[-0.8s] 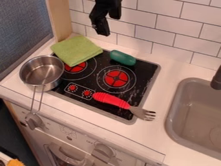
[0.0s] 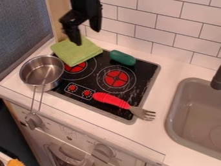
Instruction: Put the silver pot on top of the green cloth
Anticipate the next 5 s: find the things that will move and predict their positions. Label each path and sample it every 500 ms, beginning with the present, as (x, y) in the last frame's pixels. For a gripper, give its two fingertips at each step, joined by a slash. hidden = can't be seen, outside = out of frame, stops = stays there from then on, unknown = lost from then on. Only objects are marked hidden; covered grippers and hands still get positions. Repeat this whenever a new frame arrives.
silver pot: (42, 74) (42, 74) (42, 74) (41, 74) (40, 75) (39, 78) (37, 68) (47, 50) (61, 40) (68, 44) (71, 46)
black robot gripper: (79, 45)/(98, 32) (66, 55)/(88, 46) (53, 65)/(78, 60) (51, 71)/(71, 69) (56, 74)/(67, 73) (57, 76)/(63, 76) (55, 66)/(61, 68) (64, 48)/(70, 51) (77, 38)/(82, 40) (83, 43)/(88, 45) (87, 46)/(93, 47)

